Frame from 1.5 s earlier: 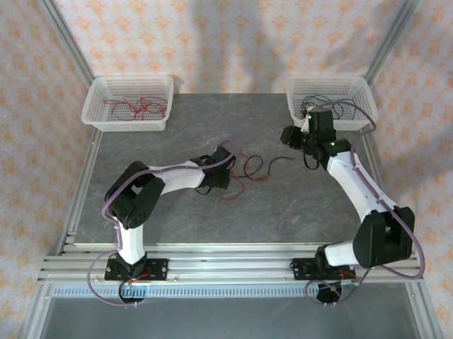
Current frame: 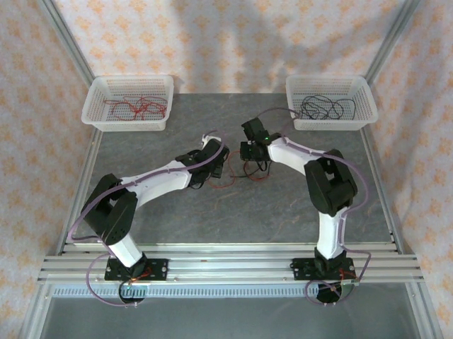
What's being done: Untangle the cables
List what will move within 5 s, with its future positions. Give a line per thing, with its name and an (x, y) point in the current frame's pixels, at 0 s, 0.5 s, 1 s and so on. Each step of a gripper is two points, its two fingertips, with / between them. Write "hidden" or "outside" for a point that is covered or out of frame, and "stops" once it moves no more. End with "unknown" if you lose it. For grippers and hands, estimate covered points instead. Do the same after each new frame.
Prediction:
red cable: (239, 172) (237, 164) (236, 157) (235, 150) (210, 129) (187, 108) (172, 84) (159, 66) (156, 64) (153, 65) (151, 80)
robot's left gripper: (210, 162)/(210, 162) (207, 153)/(207, 153) (190, 115)/(190, 115) (180, 100)/(180, 100) (175, 67)/(175, 67) (162, 46)/(162, 46) (140, 4)/(140, 4) outside outside outside (97, 19)/(97, 19)
robot's right gripper: (245, 154)/(251, 154) (248, 155)/(252, 155) (254, 158)/(254, 158) (250, 159)/(254, 159) (247, 151)/(257, 151) (251, 153)/(262, 153) (255, 150)/(265, 151) (252, 148)/(263, 149) (252, 149)/(262, 150) (247, 148)/(257, 149) (246, 155)/(255, 156)

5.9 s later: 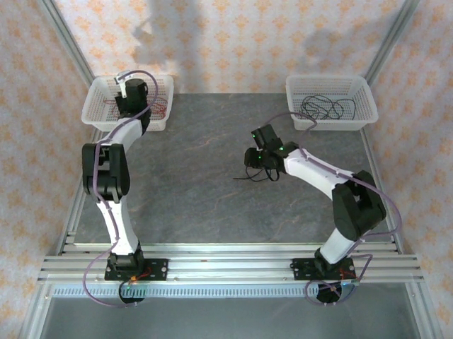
black cable: (256, 172) (256, 172) (256, 172) (256, 172) (256, 172) (256, 172) (256, 172) (256, 170) (254, 168) (245, 153) (236, 137)
robot's left gripper: (122, 92)/(122, 92) (135, 96)/(135, 96) (135, 104)/(148, 101) (131, 95)/(148, 90) (145, 96)/(166, 92) (147, 112)/(169, 107) (148, 116)/(171, 111) (149, 116)/(172, 111) (158, 117)/(179, 113) (189, 138)/(209, 140) (213, 152)/(231, 161)
robot's right gripper: (249, 159)/(259, 160) (250, 161)/(260, 161) (250, 160)/(260, 161) (251, 162)/(261, 162) (245, 172)/(255, 169) (235, 191)/(241, 182) (235, 185)/(241, 176) (234, 178)/(239, 170) (235, 173)/(235, 173) (236, 116)/(236, 116) (236, 107)/(236, 107)

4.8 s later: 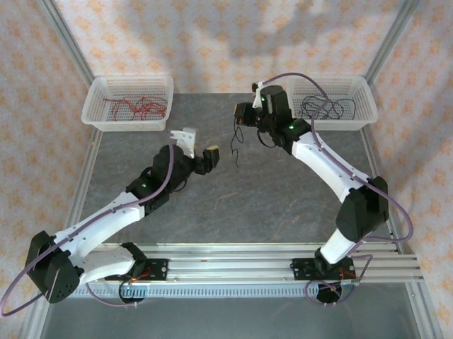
black cable: (236, 138) (234, 135) (236, 134) (239, 128) (248, 114) (283, 78) (308, 65) (321, 62) (316, 82) (307, 97) (326, 58)
robot's left gripper: (197, 142)/(216, 147) (219, 153)/(236, 163) (220, 141)/(232, 147) (225, 157)/(225, 157) (222, 167)/(222, 167) (216, 146)/(229, 150) (202, 142)/(219, 146) (196, 142)/(217, 146) (195, 144)/(216, 148) (192, 145)/(214, 148) (190, 145)/(213, 148)
robot's right gripper: (237, 109)/(237, 109) (237, 106)/(237, 106) (239, 105)/(239, 105) (251, 92)/(251, 92) (269, 70)/(269, 70) (292, 16)/(292, 16) outside outside (345, 11)/(345, 11) (336, 39)/(336, 39) outside

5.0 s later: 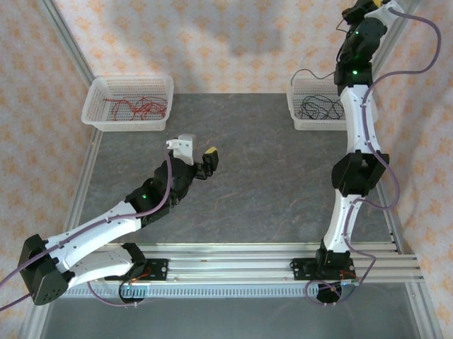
black cable: (326, 58) (331, 73) (321, 103) (320, 106) stops
robot's left gripper: (190, 145)/(212, 148) (188, 143)/(210, 146) (187, 143)/(209, 146) (186, 143)/(209, 146) (185, 145)/(210, 148) (187, 148)/(215, 150) (162, 138)/(190, 136) (114, 172)/(140, 161) (120, 171)/(145, 162) (122, 159)/(147, 151) unknown
robot's right gripper: outside (363, 2)/(363, 2) (334, 66)/(334, 66) (328, 76)/(331, 78) (326, 93)/(339, 103) (337, 92)/(359, 103) (345, 105)/(370, 114) (327, 158)/(350, 169) (316, 157)/(338, 165) (306, 154)/(329, 159) unknown

